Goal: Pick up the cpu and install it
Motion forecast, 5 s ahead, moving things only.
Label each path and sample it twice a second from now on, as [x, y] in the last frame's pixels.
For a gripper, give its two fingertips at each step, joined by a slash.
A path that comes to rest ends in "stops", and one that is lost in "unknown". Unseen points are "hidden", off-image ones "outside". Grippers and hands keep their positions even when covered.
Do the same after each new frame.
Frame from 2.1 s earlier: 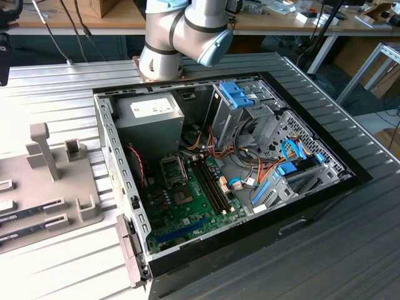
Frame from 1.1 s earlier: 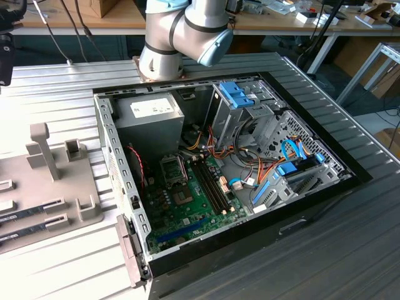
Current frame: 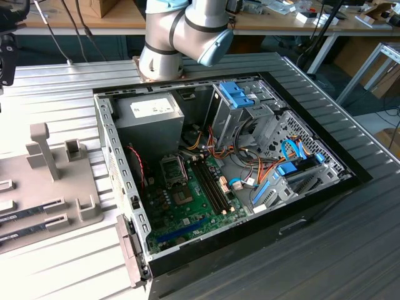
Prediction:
gripper: outside outside outside outside [0, 107]/outside [1, 107]/outside [3, 107]/outside [4, 107]/outside [5, 107]/outside [8, 107]/outside [9, 107]/outside

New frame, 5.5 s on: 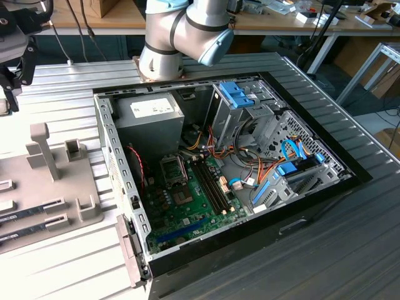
silver square CPU chip: [1, 108] [2, 108] [3, 108] [4, 107] [5, 107] [5, 107] [7, 107] [8, 107] [9, 107] stops
gripper: [10, 107]/outside [12, 107]/outside [13, 106]/outside [15, 106]/outside [16, 106]/outside [18, 106]/outside [19, 106]/outside [20, 106]/outside [22, 106]/outside stops

